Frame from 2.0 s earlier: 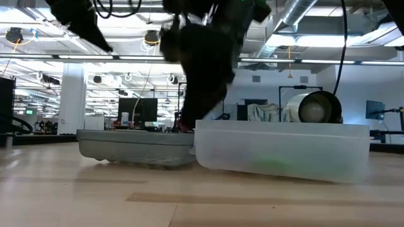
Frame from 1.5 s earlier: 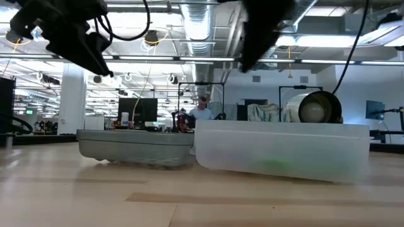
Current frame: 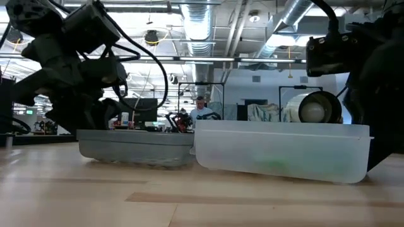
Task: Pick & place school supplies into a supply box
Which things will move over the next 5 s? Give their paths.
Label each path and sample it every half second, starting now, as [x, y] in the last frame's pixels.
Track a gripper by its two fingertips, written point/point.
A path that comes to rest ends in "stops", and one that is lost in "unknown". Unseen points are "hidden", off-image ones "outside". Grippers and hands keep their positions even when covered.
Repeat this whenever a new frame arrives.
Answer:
translucent box with gray lid: [235, 150] [203, 148] [188, 148] [188, 141] [181, 130] [180, 117] [183, 110] [187, 112] [192, 135] stops
robot's left gripper: [109, 148]/[100, 147] [101, 155]/[90, 154] [100, 155]/[89, 154] [102, 130]/[92, 127] [114, 110]/[105, 106] [126, 93]/[117, 87] [154, 60]/[147, 54] [165, 84]/[158, 78] [171, 88]/[165, 81] [150, 117]/[144, 112] [141, 128]/[134, 125]
robot's right gripper: [359, 174]/[355, 169] [317, 168]/[311, 163] [293, 164]/[289, 160] [291, 163]/[288, 160] [282, 160]/[279, 158] [276, 160]/[273, 157] [261, 155]/[260, 153] [256, 154]/[255, 152] [282, 151]/[281, 151] [270, 110]/[271, 112] [255, 142]/[256, 142]

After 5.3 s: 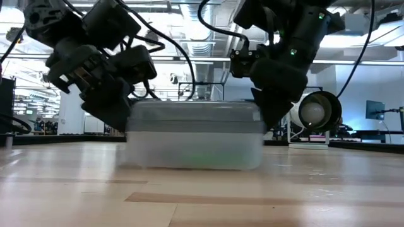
translucent box with gray lid: [194, 135] [201, 135] [205, 135] [209, 135] stops
robot's left gripper: [149, 142]/[143, 138] [161, 147]/[157, 144] [162, 145]/[158, 142] [163, 143]/[160, 138] [162, 145]/[159, 141] [163, 145]/[161, 142] [165, 144]/[162, 141] [150, 143]/[147, 139] [142, 11]/[140, 2] outside outside
robot's right gripper: [251, 142]/[253, 141] [253, 144]/[254, 143] [257, 146]/[258, 145] [250, 141]/[252, 140] [254, 141]/[255, 141] [252, 139]/[253, 139] [261, 143]/[262, 142] [269, 122]/[270, 122] [274, 34]/[276, 42] outside outside/[312, 4]

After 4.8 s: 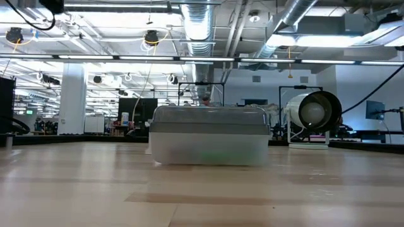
robot's left gripper: outside outside outside outside outside outside [89, 10]/[82, 4] [89, 13]/[82, 6] [89, 22]/[82, 16] [98, 20]/[92, 14] [103, 41]/[97, 35]
robot's right gripper: outside outside outside outside outside outside [338, 6]/[330, 16] [329, 17]/[322, 26] [324, 34]/[317, 42] [323, 32]/[316, 40] [322, 40]/[316, 48]

